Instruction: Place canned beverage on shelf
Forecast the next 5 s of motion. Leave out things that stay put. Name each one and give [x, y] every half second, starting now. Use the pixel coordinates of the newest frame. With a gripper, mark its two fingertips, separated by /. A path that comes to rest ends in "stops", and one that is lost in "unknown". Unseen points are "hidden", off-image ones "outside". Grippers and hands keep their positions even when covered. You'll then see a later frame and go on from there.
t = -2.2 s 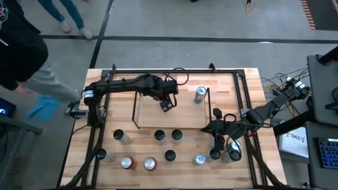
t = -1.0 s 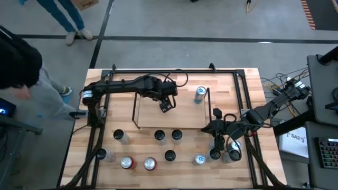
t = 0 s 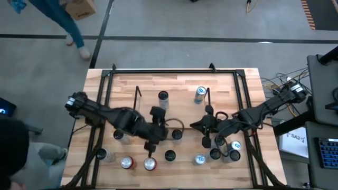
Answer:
silver can with black top: [164, 100] [164, 100] [164, 100] [164, 100] [164, 100] [163, 98] [163, 97] [164, 94] [164, 93] hidden hidden
robot's left gripper: [169, 126]/[166, 134] [162, 125]/[162, 126] [156, 121]/[156, 121] [156, 122]/[156, 122] [156, 122]/[156, 122] [155, 122]/[155, 122] [156, 121]/[156, 121] [156, 121]/[156, 121] [156, 121]/[156, 121] stops
robot's right gripper: [190, 126]/[190, 126] [182, 122]/[182, 122] [169, 109]/[169, 109] [166, 109]/[166, 109] [167, 103]/[167, 103] [168, 97]/[168, 97] [163, 103]/[163, 103] [163, 97]/[163, 97] [162, 102]/[163, 102] [163, 84]/[163, 84] [162, 88]/[162, 88]

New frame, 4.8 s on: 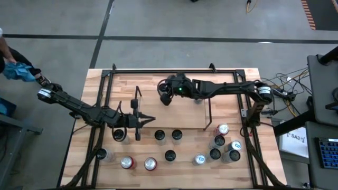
robot's right gripper: [162, 85]/[162, 85] [162, 90]/[162, 90] [162, 90]/[162, 90] [160, 85]/[160, 85] [165, 82]/[166, 82] [165, 83]/[165, 83] [166, 89]/[166, 89] [175, 115]/[175, 115] [176, 123]/[176, 123] [175, 128]/[175, 127] [181, 136]/[181, 136]

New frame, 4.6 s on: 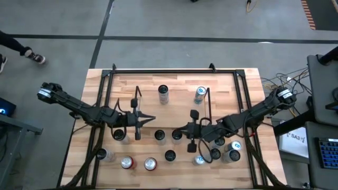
robot's left gripper: [156, 117]/[156, 117] [160, 126]/[160, 126] [168, 139]/[168, 139] [168, 141]/[168, 141] [167, 140]/[167, 140] [167, 136]/[167, 136] [161, 127]/[161, 127] [152, 120]/[152, 120] stops
robot's right gripper: [176, 130]/[176, 130] [183, 137]/[183, 137] [185, 137]/[185, 137] [184, 137]/[184, 137] [182, 140]/[183, 129] [177, 140]/[178, 126] [172, 139]/[174, 126] [173, 137]/[176, 124] [174, 137]/[177, 125] [174, 140]/[177, 128] [177, 139]/[180, 127]

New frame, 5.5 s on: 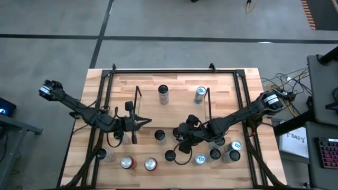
silver can with black top: [177, 135] [177, 135] [176, 124] [175, 111] [177, 111] [178, 109] hidden hidden hidden hidden hidden
robot's right gripper: [176, 139]/[180, 128] [176, 137]/[179, 129] [173, 126]/[176, 118] [174, 113]/[177, 105] [175, 114]/[178, 106] [176, 114]/[180, 104] [172, 110]/[177, 99] [173, 109]/[174, 108] [176, 109]/[176, 108] [180, 106]/[180, 106] [182, 102]/[182, 102]

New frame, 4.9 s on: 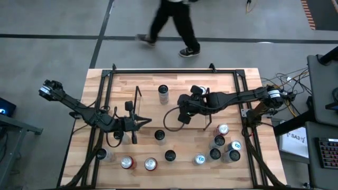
robot's right gripper: [182, 103]/[182, 102] [183, 100]/[183, 99] [180, 103]/[180, 102] [183, 99]/[183, 99] [185, 97]/[185, 97] [185, 98]/[185, 98] [187, 97]/[187, 97] [187, 96]/[188, 96] [188, 96]/[188, 95] [186, 97]/[186, 97] [188, 115]/[188, 115]

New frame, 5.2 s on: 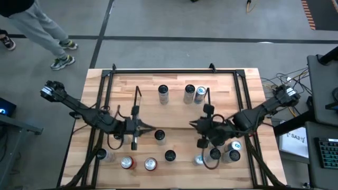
red can with silver top: [128, 163] hidden hidden [128, 163] [128, 163] [128, 163] [128, 163] [128, 162] [126, 161] hidden [145, 128]
robot's left gripper: [157, 129]/[157, 129] [161, 142]/[161, 142] [133, 155]/[133, 155] [127, 162]/[127, 163] [125, 157]/[126, 168] [125, 153]/[126, 168] [127, 156]/[129, 170] [130, 157]/[132, 169] [126, 153]/[128, 165] [129, 142]/[129, 155] [145, 119]/[143, 132]
robot's right gripper: [189, 123]/[189, 123] [192, 131]/[192, 131] [192, 133]/[192, 132] [191, 130]/[191, 129] [191, 130]/[191, 130] stops

